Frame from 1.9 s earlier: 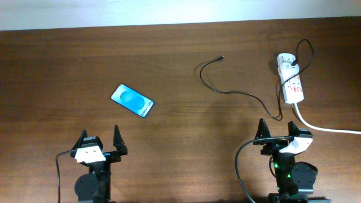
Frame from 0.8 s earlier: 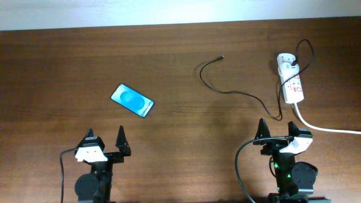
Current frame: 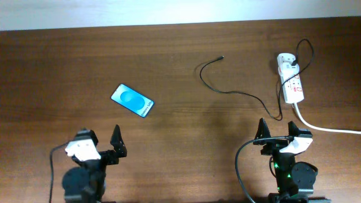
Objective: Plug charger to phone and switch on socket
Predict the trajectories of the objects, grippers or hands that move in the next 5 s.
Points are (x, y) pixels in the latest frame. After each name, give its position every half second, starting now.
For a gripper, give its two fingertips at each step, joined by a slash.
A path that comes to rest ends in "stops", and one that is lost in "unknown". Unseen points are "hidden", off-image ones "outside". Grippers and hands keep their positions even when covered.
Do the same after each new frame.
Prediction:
blue-screen smartphone: (133, 100) (133, 100) (133, 100) (133, 100) (133, 101) (133, 103) (135, 108) (146, 108) (155, 114) (157, 114) (166, 110)
robot's left gripper: (87, 131)/(117, 126) (105, 95)/(133, 88) (112, 87)/(135, 70) (120, 101)/(138, 84) (125, 110)/(141, 93) (129, 110)/(140, 96) (128, 117)/(143, 106) (142, 115)/(159, 104) (149, 121)/(166, 109) (150, 123)/(167, 110) (162, 117)/(176, 102)

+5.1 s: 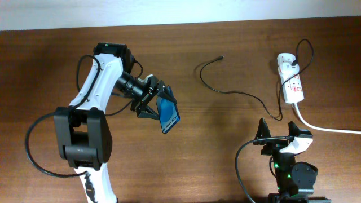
blue-screen smartphone: (168, 109) (168, 109) (169, 100) (167, 84) (150, 85) (165, 77) (173, 81) (173, 81) (174, 80) (169, 78) (173, 77)
robot's left gripper: (162, 117)/(176, 102) (162, 117)/(176, 102) (163, 109)/(176, 96) (160, 90)/(174, 81) (141, 92)/(162, 88) (160, 83)/(177, 78) (166, 87)/(182, 80) (166, 87)/(182, 80) (167, 86)/(182, 78) (161, 85)/(172, 68) (166, 85)/(175, 67)
robot's right gripper: (262, 119)/(289, 122) (262, 119)/(289, 122) (262, 119)/(289, 122) (262, 119)/(290, 122) (262, 119)/(290, 122) (262, 119)/(290, 122) (262, 119)/(290, 122) (262, 119)/(289, 122) (262, 119)/(289, 122) (241, 124)/(254, 124) (165, 86)/(186, 80)

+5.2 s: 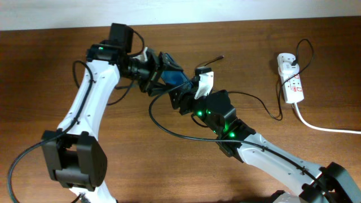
blue-screen smartphone: (176, 77) (180, 80) (184, 83) (173, 94) (161, 101) (159, 95) (159, 75) (158, 70) (158, 69) (159, 65) (159, 61)
black charger cable: (261, 100) (261, 100) (261, 100) (261, 100) (261, 100) (261, 100) (261, 100) (261, 100) (257, 104) (247, 109) (244, 111)
robot's left gripper: (170, 87)/(181, 69) (174, 90)/(188, 70) (38, 123)/(55, 100) (142, 104)/(145, 85) (154, 102)/(154, 92) (152, 93)/(152, 92) (159, 63)/(159, 62) (159, 64)/(159, 64) (160, 61)/(160, 60) (164, 58)/(164, 58) (164, 57)/(164, 56)
robot's right gripper: (168, 84)/(183, 80) (178, 82)/(179, 82) (191, 83)/(191, 83) (180, 91)/(180, 91) (159, 104)/(159, 105) (164, 99)/(176, 116) (219, 50)/(233, 64) (208, 56)/(211, 64) (218, 86)/(218, 86) (181, 121)/(181, 121) (169, 113)/(169, 113)

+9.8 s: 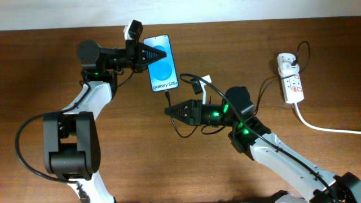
blue-screen smartphone: (161, 63) (163, 63) (162, 62) (159, 68) (176, 65) (215, 84) (185, 91) (183, 98) (181, 103) stops
black charger cable: (243, 109) (244, 108) (244, 105) (243, 112) (251, 111) (267, 117) (252, 117) stops
robot's left gripper: (166, 56)/(166, 55) (168, 56)/(168, 55) (168, 54)/(168, 54) (164, 60)/(163, 60) (166, 59)/(166, 59) (229, 77)/(229, 77) (185, 91)/(186, 91) (177, 97)/(191, 93) (116, 26)/(147, 25) (2, 72)/(66, 72) outside/(47, 90)
robot's right gripper: (167, 110)/(167, 110) (169, 101)/(169, 101) (166, 90)/(167, 90) (161, 116)/(179, 107) (165, 103)/(168, 102) (273, 125)/(306, 119) (229, 89)/(262, 98) (229, 89)/(257, 103) (243, 20)/(269, 37) outside outside

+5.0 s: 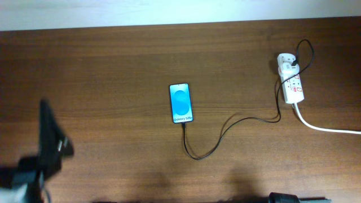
robot's left gripper: outside/(47, 90) outside/(56, 171) (1, 175)/(63, 164) (57, 136)/(93, 128) (68, 143)/(101, 135) (68, 144)/(101, 135) (68, 144)/(101, 135) (68, 144)/(101, 135) (69, 144)/(102, 136) (69, 144)/(102, 136) (62, 129)/(96, 122)
robot's right gripper: outside (346, 145)/outside (284, 85)/(308, 103) (296, 78)/(296, 79) (300, 75)/(300, 75) (297, 75)/(297, 75) (294, 76)/(294, 77) (288, 83)/(288, 83) (303, 71)/(303, 71) (296, 76)/(296, 76) outside

